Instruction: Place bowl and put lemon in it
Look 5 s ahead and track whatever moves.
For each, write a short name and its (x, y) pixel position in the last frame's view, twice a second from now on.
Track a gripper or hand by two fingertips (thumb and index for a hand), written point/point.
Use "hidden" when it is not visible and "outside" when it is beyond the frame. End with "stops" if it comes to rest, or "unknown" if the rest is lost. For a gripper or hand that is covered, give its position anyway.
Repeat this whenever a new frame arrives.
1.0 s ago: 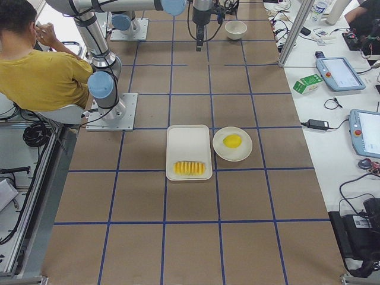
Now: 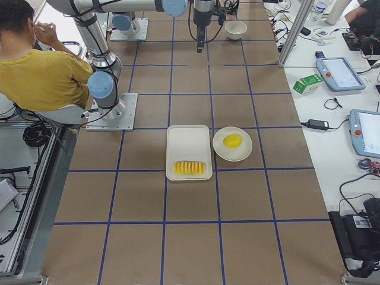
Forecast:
white bowl: (236, 30) (236, 30) (236, 30) (236, 30) (236, 30) (236, 30) (235, 29) (232, 35) (227, 48) hidden hidden
yellow lemon: (232, 141) (232, 141) (232, 141) (232, 141) (232, 141) (232, 141) (232, 140) (231, 130) (230, 110) (228, 99) (226, 87)
left gripper: (199, 52)/(199, 48) (209, 78)/(211, 74) (220, 105)/(222, 99) (230, 127)/(232, 122) (236, 141)/(236, 134) (236, 147)/(236, 139) (235, 146)/(235, 138) (232, 135)/(233, 127) (230, 116)/(231, 107) (228, 105)/(229, 97) (226, 93)/(228, 85)
right gripper: outside outside (235, 24)/(235, 20) (235, 27)/(235, 23) (234, 29)/(235, 25) (234, 27)/(235, 25) (233, 25)/(234, 24) (230, 32)/(231, 30) (223, 46)/(224, 44) (216, 50)/(216, 48) (212, 52)/(213, 50)
person's hand: (35, 30)/(37, 24) (39, 32)/(40, 24) (44, 34)/(42, 25) (45, 37)/(43, 28) (54, 44)/(52, 38) (73, 55)/(75, 52) outside outside outside outside outside

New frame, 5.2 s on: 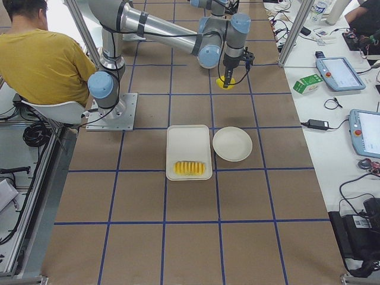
yellow lemon: (226, 82) (222, 71) (218, 61) (214, 50) (213, 53) (212, 56) (211, 58) stops
left gripper: (226, 88)/(227, 80) (222, 77)/(223, 69) (218, 66)/(219, 59) (214, 55)/(215, 48) (213, 58)/(214, 52) (212, 61)/(213, 54) (211, 62)/(212, 56) (210, 63)/(212, 57) (213, 62)/(214, 56) (213, 62)/(215, 55) (206, 65)/(208, 59)

